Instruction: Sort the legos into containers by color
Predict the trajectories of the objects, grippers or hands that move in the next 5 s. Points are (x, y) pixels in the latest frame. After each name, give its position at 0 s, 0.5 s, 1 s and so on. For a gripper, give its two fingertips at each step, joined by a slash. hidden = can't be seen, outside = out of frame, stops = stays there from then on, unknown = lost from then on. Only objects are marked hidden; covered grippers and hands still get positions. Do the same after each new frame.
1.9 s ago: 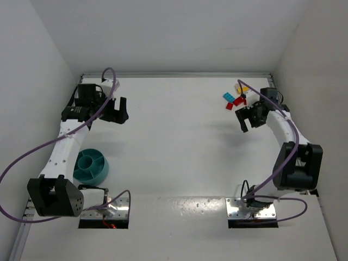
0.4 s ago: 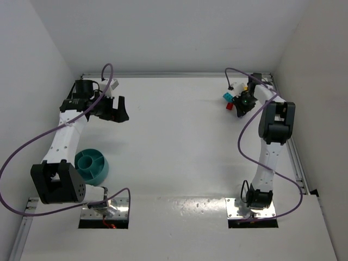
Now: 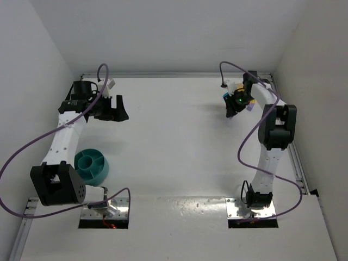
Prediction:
small purple lego brick: (231, 117) (182, 116) (158, 119) (152, 123) (148, 123) (146, 122) hidden hidden hidden (93, 134) (78, 148)
robot's left gripper: (113, 115)/(129, 117) (122, 120)/(134, 119) (131, 122)/(139, 118) (136, 123)/(143, 120) (138, 122)/(144, 119) (139, 122)/(145, 119) (145, 124)/(149, 122) (145, 122)/(147, 121) (114, 114)/(118, 114) (84, 134)/(89, 134) (65, 151)/(71, 151)
robot's right gripper: (227, 116)/(230, 114) (172, 107)/(174, 105) (157, 124)/(157, 119) (149, 127)/(149, 121) (147, 127)/(148, 121) (143, 125)/(144, 119) (141, 127)/(142, 121) (141, 125)/(142, 118) (153, 131)/(159, 110) (179, 143)/(185, 126) (180, 138)/(186, 124)

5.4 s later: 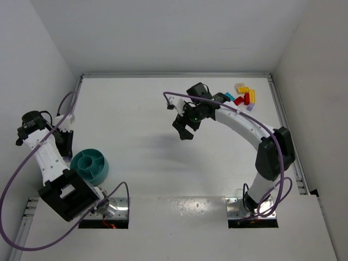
robot's left gripper: (66, 155)/(72, 155) (71, 158)/(76, 159) (65, 154)/(84, 156) (53, 118)/(73, 117) (54, 114)/(74, 110) (53, 114)/(73, 109) (59, 111)/(79, 107) (62, 109)/(82, 105) stops
robot's right gripper: (181, 138)/(187, 124) (181, 138)/(187, 124) (188, 131)/(195, 119) (224, 105)/(238, 98) (246, 114)/(260, 114) (245, 117)/(256, 120) (247, 110)/(256, 112) (247, 108)/(255, 110) (246, 106)/(256, 108) stops

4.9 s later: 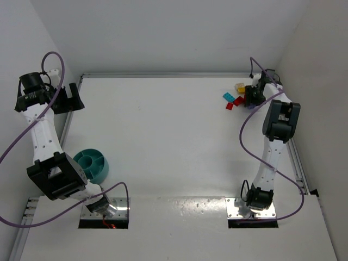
small purple lego brick: (250, 107) (249, 108) (237, 112) (181, 104) (160, 96) (151, 104) (152, 107) (151, 109) stops
robot's left gripper: (64, 109)/(84, 106) (67, 110)/(86, 106) (74, 111)/(93, 110) (102, 106)/(115, 113) (134, 117)/(141, 127) (149, 115)/(153, 121) (148, 109)/(153, 114) (149, 110)/(153, 114) (148, 110)/(154, 115) (149, 110)/(155, 115) (147, 107)/(154, 113)
robot's right gripper: (245, 107)/(254, 106) (248, 109)/(254, 108) (238, 112)/(243, 111) (177, 108)/(178, 109) (159, 93)/(158, 96) (151, 104)/(151, 107) (150, 108)/(150, 111) (149, 109)/(149, 112) stops

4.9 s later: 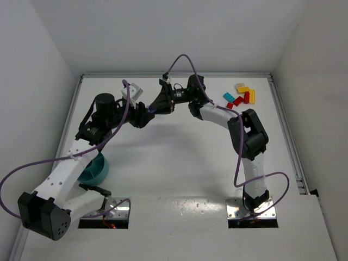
small purple lego brick: (151, 110) (151, 113) (147, 114) (140, 118) hidden (73, 153) (71, 160) hidden hidden hidden (76, 165)
robot's left gripper: (147, 109)/(155, 114) (146, 106)/(154, 112) (149, 109)/(153, 112) (135, 116)/(138, 120) (92, 124)/(97, 126) (69, 151)/(75, 153) (66, 160)/(71, 161) (71, 161)/(76, 162) (68, 157)/(79, 160) (51, 106)/(74, 111) (88, 86)/(109, 94)
robot's right gripper: (149, 109)/(149, 113) (148, 111)/(149, 115) (148, 109)/(149, 114) (182, 91)/(184, 100) (216, 101)/(231, 95) (219, 111)/(229, 105) (219, 115)/(231, 109) (219, 115)/(232, 109) (221, 118)/(234, 111) (234, 113)/(247, 107) (249, 104)/(262, 100)

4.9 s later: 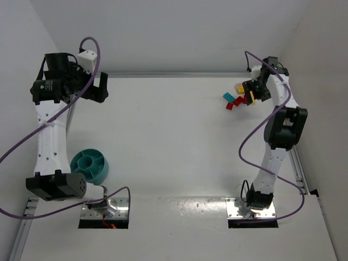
light blue lego brick: (229, 97) (229, 97) (229, 97) (229, 97) (229, 97) (225, 98) (186, 108) (151, 114) (136, 121) (131, 125) (131, 123)
small square red lego brick: (229, 106) (229, 106) (229, 106) (229, 106) (229, 106) (229, 108) (221, 126) (221, 126) hidden hidden hidden
robot's left gripper: (87, 86)/(107, 94) (94, 86)/(116, 94) (97, 90)/(118, 97) (98, 93)/(119, 100) (101, 95)/(121, 102) (99, 98)/(120, 105) (108, 121)/(125, 123) (121, 121)/(128, 116) (123, 121)/(128, 116) (125, 122)/(128, 118) (129, 122)/(131, 119)
robot's right gripper: (248, 105)/(262, 101) (255, 99)/(265, 99) (230, 96)/(241, 93) (226, 98)/(238, 92) (225, 99)/(235, 93) (226, 100)/(229, 98) (183, 109)/(185, 105) (149, 117)/(151, 113) (134, 122)/(135, 117) (130, 127)/(131, 122) (130, 125)/(131, 120)

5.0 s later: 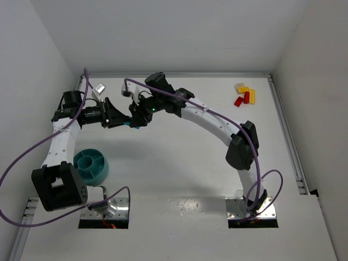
light blue lego brick: (131, 123) (128, 122) (105, 113) hidden hidden (75, 115) hidden hidden hidden hidden hidden
robot's left gripper: (129, 122)/(131, 119) (125, 120)/(127, 119) (97, 115)/(101, 117) (76, 142)/(80, 146) (77, 135)/(81, 139) (76, 110)/(82, 113) (71, 141)/(76, 144) (80, 152)/(84, 157) (80, 162)/(84, 166) (81, 167)/(85, 172) (83, 170)/(87, 174)
robot's right gripper: (130, 125)/(131, 120) (128, 129)/(130, 118) (151, 134)/(157, 122) (173, 133)/(180, 122) (177, 135)/(183, 124) (179, 138)/(185, 128) stops

